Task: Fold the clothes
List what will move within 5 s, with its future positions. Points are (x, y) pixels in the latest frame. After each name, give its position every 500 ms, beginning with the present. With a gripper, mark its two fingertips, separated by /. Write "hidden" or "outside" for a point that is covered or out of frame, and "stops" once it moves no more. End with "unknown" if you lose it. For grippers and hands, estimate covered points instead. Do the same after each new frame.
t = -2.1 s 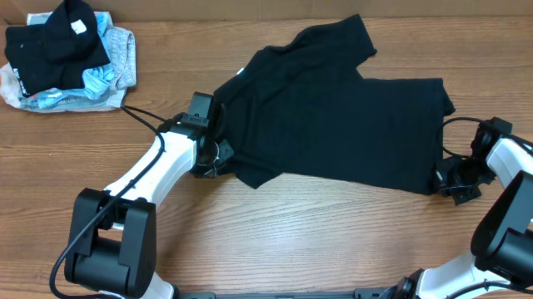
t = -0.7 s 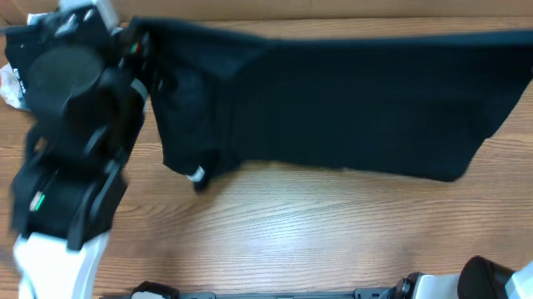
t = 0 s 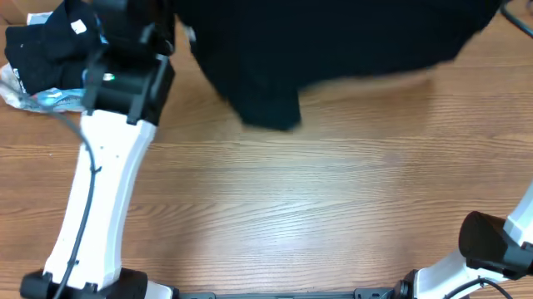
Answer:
black t-shirt: (325, 37) (323, 54) (321, 70) (324, 90) (330, 112) (330, 115) (326, 115) (326, 116) (325, 118) (324, 115) (323, 114)
robot's left gripper: outside outside (189, 75)/(189, 75) (200, 122)/(201, 122) (212, 147)/(213, 147) (216, 163)/(216, 163) (199, 156)/(200, 156) (206, 150)/(207, 150) (229, 163)/(229, 163) (216, 148)/(217, 148) (221, 144)/(221, 144)
robot's right gripper: outside outside (481, 78)/(481, 78) (505, 98)/(505, 98) (487, 144)/(487, 145) (489, 140)/(489, 140) (465, 173)/(465, 173) (467, 180)/(467, 180) (480, 167)/(480, 167) (480, 154)/(480, 154) (479, 149)/(480, 150)

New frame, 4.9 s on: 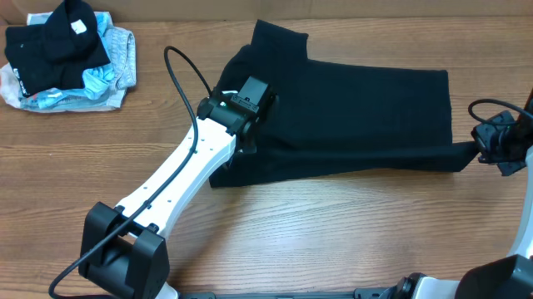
black t-shirt: (323, 114) (323, 115) (323, 116) (323, 116) (324, 118) (325, 118) (324, 117) (324, 117) (323, 116) (323, 116) (306, 121)
robot's left gripper: (222, 145)/(222, 145) (203, 140)/(204, 140) (209, 141)/(209, 141) (201, 158)/(201, 158) (215, 153)/(215, 153) (222, 149)/(222, 149) (209, 137)/(209, 137) (202, 124)/(226, 117) (217, 132)/(222, 131) (230, 154)/(230, 154) (202, 167)/(202, 167)
robot's right gripper: (481, 148)/(481, 148) (470, 154)/(471, 154) (461, 152)/(461, 152) (459, 168)/(459, 168) (467, 161)/(467, 161) (469, 153)/(469, 153) (457, 156)/(457, 156) (454, 130)/(470, 155) (439, 125)/(464, 153) (439, 146)/(442, 150) (433, 156)/(433, 156)

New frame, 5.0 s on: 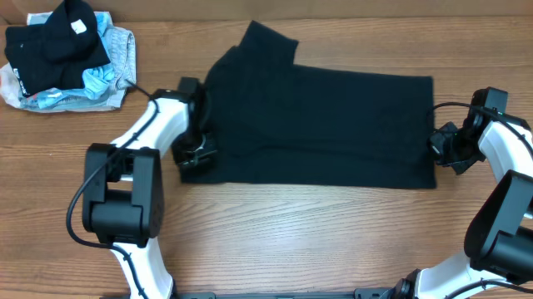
black t-shirt: (306, 121) (290, 126) (286, 127) (286, 127) (286, 127) (286, 127) (286, 127) (286, 127) (286, 127) (285, 127) (282, 131)
robot's left gripper: (202, 167)/(202, 167) (184, 172)/(185, 172) (184, 172)/(184, 172) (184, 172)/(184, 172) (184, 172)/(184, 172) (184, 172)/(184, 172) (180, 165)/(180, 165) (176, 156)/(176, 156) (205, 145)/(205, 145) (239, 162)/(239, 162) (224, 159)/(224, 159)
robot's right gripper: (433, 156)/(433, 156) (404, 160)/(421, 176) (395, 158)/(414, 174) (394, 164)/(411, 178) (399, 165)/(407, 171) (404, 155)/(404, 155) (404, 140)/(405, 142) (406, 127)/(410, 130) (385, 125)/(402, 140) (360, 129)/(383, 143) (374, 171)/(378, 174)

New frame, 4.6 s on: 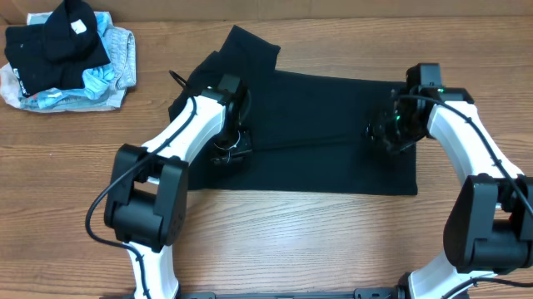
black t-shirt: (285, 127) (281, 132) (278, 136) (275, 141) stops
robot's left gripper: (239, 163)/(239, 163) (221, 160)/(221, 160) (214, 170)/(214, 170) (195, 200)/(195, 200) (175, 155)/(205, 142) (172, 48)/(212, 48) (192, 37)/(229, 45) (198, 60)/(231, 67) (213, 69)/(217, 70) stops
robot's right gripper: (363, 137)/(377, 145) (377, 173)/(380, 176) (386, 184)/(386, 184) (390, 196)/(390, 196) (399, 141)/(427, 165) (394, 103)/(431, 125) (376, 124)/(410, 144) (375, 119)/(409, 139) (376, 107)/(410, 126) (387, 62)/(425, 73) (382, 73)/(415, 82)

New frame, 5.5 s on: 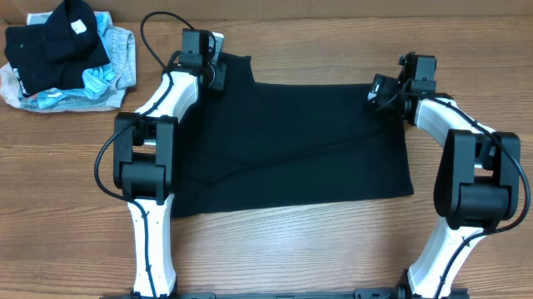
black t-shirt: (278, 141) (278, 141) (278, 141) (283, 138) (283, 152) (283, 164) (284, 169) (285, 171) stops
robot's left gripper: (214, 72)/(214, 72) (214, 72)/(214, 72) (213, 74)/(214, 74) (203, 58)/(204, 58) (199, 104)/(199, 104) (195, 133)/(195, 133) (197, 156)/(197, 156) (192, 165)/(192, 165) (188, 187)/(197, 187) (186, 178)/(201, 177) (225, 175)/(226, 175)
robot's right gripper: (375, 88)/(406, 96) (375, 88)/(404, 96) (393, 96)/(393, 96) (405, 89)/(407, 90) (409, 108)/(409, 108) (414, 120)/(414, 120) (418, 124)/(419, 124) (419, 133)/(419, 133) (412, 135)/(418, 138) (393, 129)/(432, 143) (384, 138)/(409, 150)

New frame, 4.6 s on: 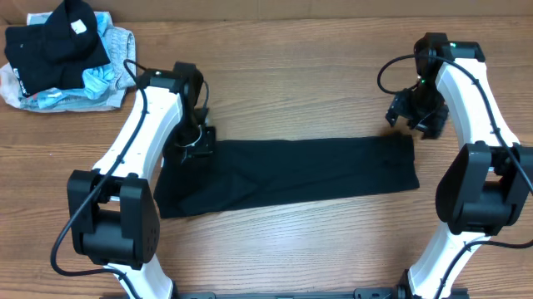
robot's left gripper: (199, 168)/(208, 167) (224, 180)/(225, 180) (204, 181)/(204, 181) (193, 181)/(193, 181) (193, 182)/(193, 182) (192, 177)/(192, 177) (191, 174)/(191, 174) (239, 179)/(239, 179) (217, 189)/(217, 189) (182, 189)/(182, 189) (167, 160)/(167, 160)
robot's right gripper: (394, 127)/(422, 138) (381, 139)/(409, 152) (380, 136)/(411, 150) (391, 155)/(398, 158) (401, 158)/(406, 159) (406, 173)/(412, 175) (397, 178)/(425, 188) (389, 158)/(407, 166) (403, 180)/(405, 181) (413, 190)/(428, 195) (428, 171)/(459, 186)

